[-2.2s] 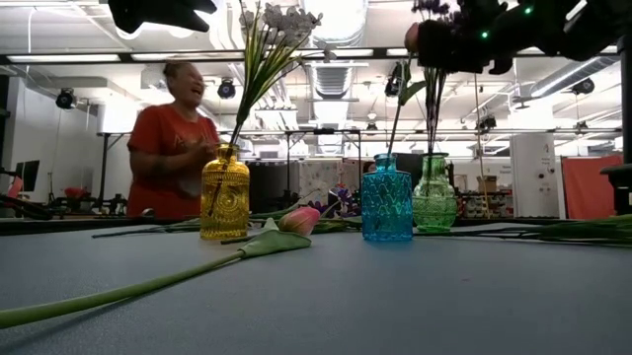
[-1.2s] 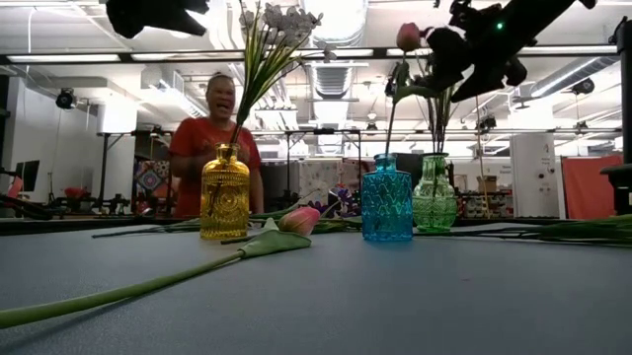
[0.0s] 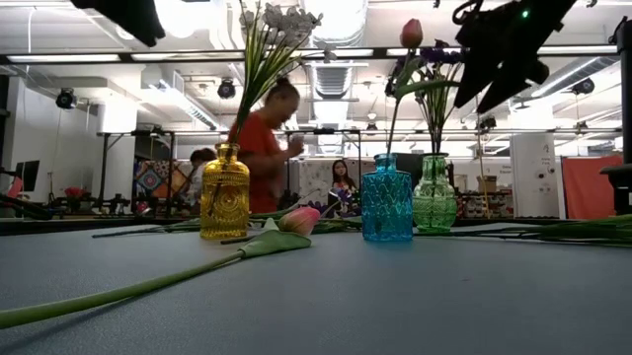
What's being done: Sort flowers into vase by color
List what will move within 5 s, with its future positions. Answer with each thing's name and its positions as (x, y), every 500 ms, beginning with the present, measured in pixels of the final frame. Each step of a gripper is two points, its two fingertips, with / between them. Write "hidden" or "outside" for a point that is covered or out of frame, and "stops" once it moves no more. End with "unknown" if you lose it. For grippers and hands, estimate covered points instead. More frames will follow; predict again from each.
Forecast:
white flower bunch: (229, 219) (229, 219) (229, 219) (229, 219) (229, 219) (229, 219) (229, 219) (228, 219) (224, 207) (221, 146) (215, 81)
robot's left gripper: (154, 46)/(161, 39) (142, 65)/(149, 63) (117, 105)/(125, 107) (107, 149)/(113, 150) (117, 189)/(118, 190) (125, 211)/(132, 213) (150, 220)/(164, 223) (148, 237)/(155, 239) (148, 225)/(149, 225) (151, 134)/(151, 134) (180, 21)/(180, 21)
robot's right gripper: (458, 102)/(479, 108) (480, 94)/(500, 103) (509, 104)/(526, 112) (512, 112)/(529, 118) (509, 115)/(523, 117) (512, 122)/(525, 123) (510, 121)/(523, 124) (508, 120)/(522, 125) (507, 120)/(521, 124) (502, 118)/(517, 123) (478, 104)/(492, 112)

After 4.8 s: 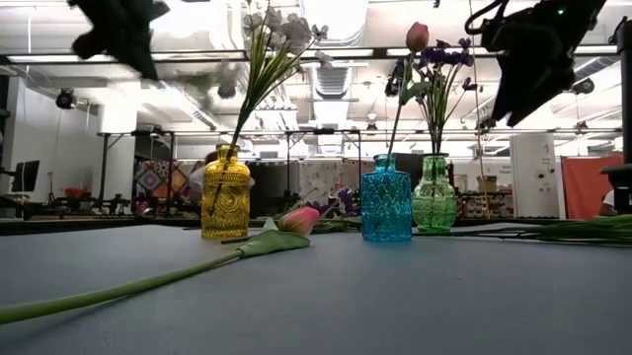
robot's left gripper: (157, 80)/(158, 80) outside outside outside outside outside outside outside outside outside outside
robot's right gripper: (494, 115)/(509, 121) (482, 82)/(489, 96) (507, 26)/(493, 62) outside outside outside outside outside outside outside outside

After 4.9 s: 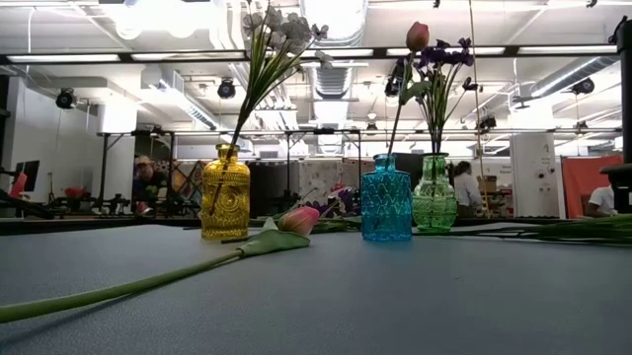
white flower bunch: hidden (373, 8) (372, 9) hidden hidden hidden (217, 23) (219, 40) (220, 59) (221, 78) (222, 89)
robot's left gripper: outside outside outside outside outside (212, 5)/(213, 5) (232, 15)/(232, 14) (231, 36)/(232, 36) (230, 50)/(232, 48) (222, 68)/(232, 61) (207, 81)/(220, 70)

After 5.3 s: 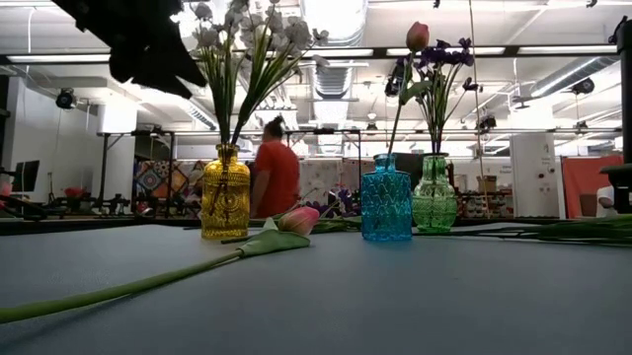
pink tulip with long leaf: (188, 262) (188, 262) (188, 262) (188, 262) (188, 262) (205, 256) (227, 248) (226, 235) (232, 227) hidden hidden
robot's left gripper: (191, 95)/(205, 84) (159, 111)/(168, 92) (137, 116)/(144, 80) (203, 130)/(223, 106) (235, 178)/(265, 187) (215, 256)/(235, 272) (195, 260)/(196, 261) (191, 236)/(191, 236) (201, 225)/(201, 225) (257, 57)/(257, 57) outside
robot's right gripper: outside outside outside/(486, 5) outside/(555, 6) outside/(547, 22) (568, 3)/(543, 28) (568, 4)/(543, 29) (560, 5)/(537, 29) (540, 7)/(521, 27) (520, 10)/(504, 24) outside/(452, 9)

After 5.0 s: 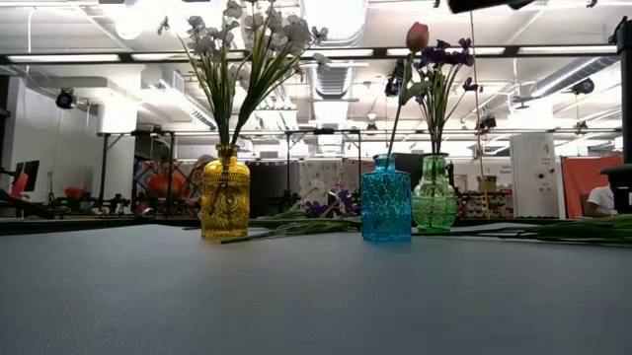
pink tulip with long leaf: hidden hidden hidden (193, 5) (242, 15) (387, 15) (455, 27) (435, 30) (404, 36) (391, 55) (391, 79)
robot's right gripper: outside/(452, 9) outside/(414, 7) outside outside outside outside outside (437, 4)/(437, 4) outside (385, 31)/(385, 31) (379, 44)/(384, 47)

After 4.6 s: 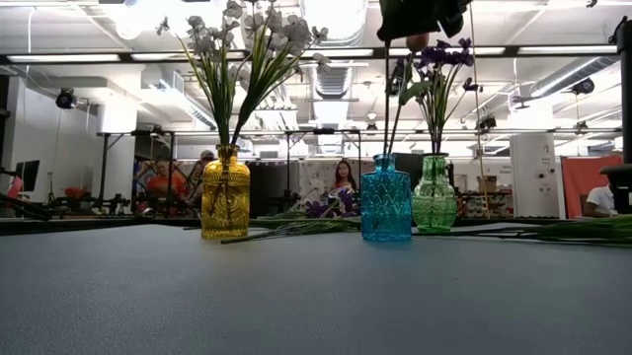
pink tulip with long leaf: (389, 59) (391, 84) (405, 82) (420, 81) (427, 80) stops
robot's left gripper: outside outside outside (271, 89)/(274, 80) (263, 117)/(271, 113) (262, 131)/(271, 131) (264, 137)/(277, 135) (249, 201)/(264, 220) (222, 205)/(237, 221) (223, 234)/(235, 244) (224, 244)/(227, 247)
robot's right gripper: (383, 35)/(383, 35) (380, 44)/(386, 48) (392, 17)/(400, 27) outside outside outside outside outside outside stops

